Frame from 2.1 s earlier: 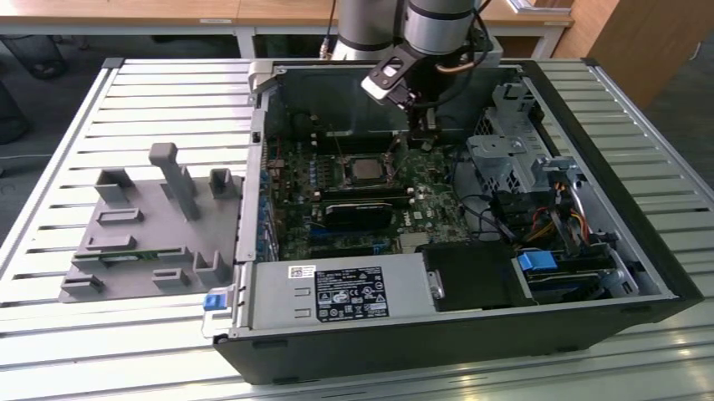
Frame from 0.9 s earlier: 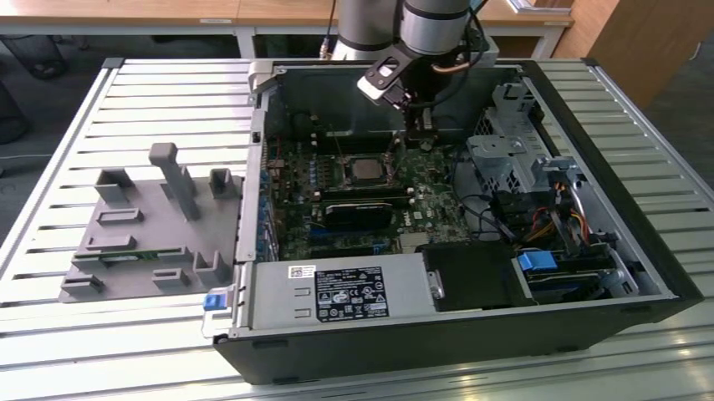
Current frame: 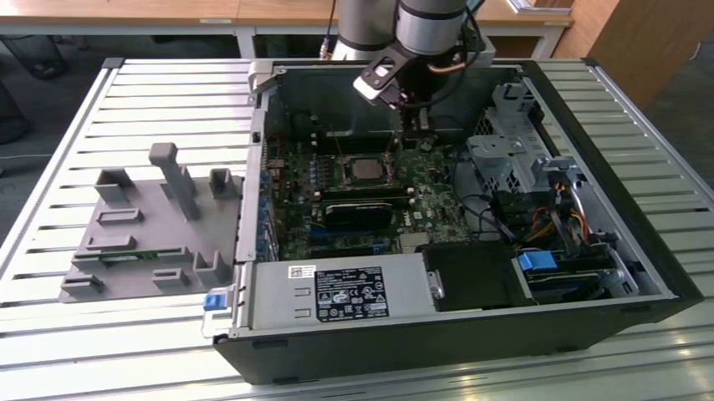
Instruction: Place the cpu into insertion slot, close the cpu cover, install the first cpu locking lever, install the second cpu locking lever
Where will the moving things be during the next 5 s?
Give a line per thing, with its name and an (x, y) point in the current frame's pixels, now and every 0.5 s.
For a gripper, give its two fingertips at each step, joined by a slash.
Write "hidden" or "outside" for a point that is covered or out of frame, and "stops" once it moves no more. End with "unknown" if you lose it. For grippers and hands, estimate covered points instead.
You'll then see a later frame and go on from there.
metal cpu cover: (394, 155) (393, 154) (391, 154) (385, 154) (367, 167) stops
gripper: (408, 150)/(408, 149) (406, 150)/(406, 150) (403, 150)/(403, 150) (401, 150)/(401, 150) (399, 150)/(399, 150) (394, 151)/(394, 151) (385, 152)/(385, 152) (383, 152)/(383, 152) (380, 155)/(380, 155) (375, 159)/(375, 159) (367, 161)/(367, 161)

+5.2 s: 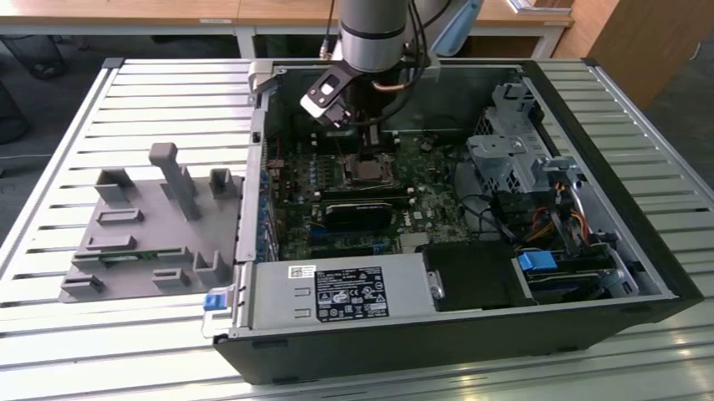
gripper: (366, 162)/(366, 162) (365, 164)/(364, 164) (362, 166)/(362, 166) (358, 168)/(358, 168) (356, 170)/(356, 170) (356, 172)/(356, 171) (356, 173)/(356, 172) (360, 173)/(360, 173) stops

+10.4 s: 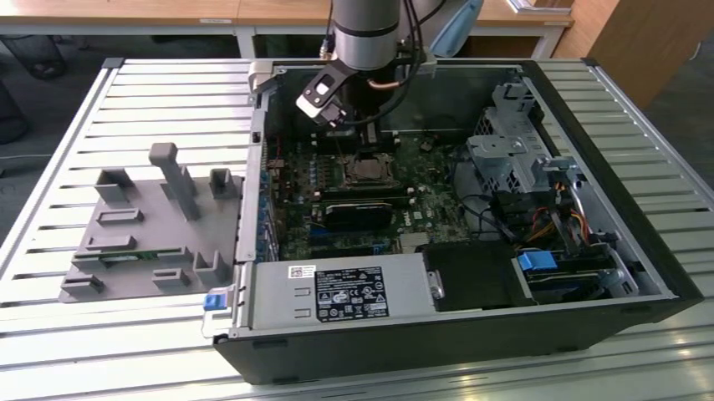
gripper: (366, 160)/(366, 160) (366, 160)/(366, 159) (366, 157)/(366, 156) (367, 151)/(367, 151) (368, 144)/(367, 144) (368, 136)/(368, 136) (369, 129)/(369, 129) (369, 124)/(369, 124) stops

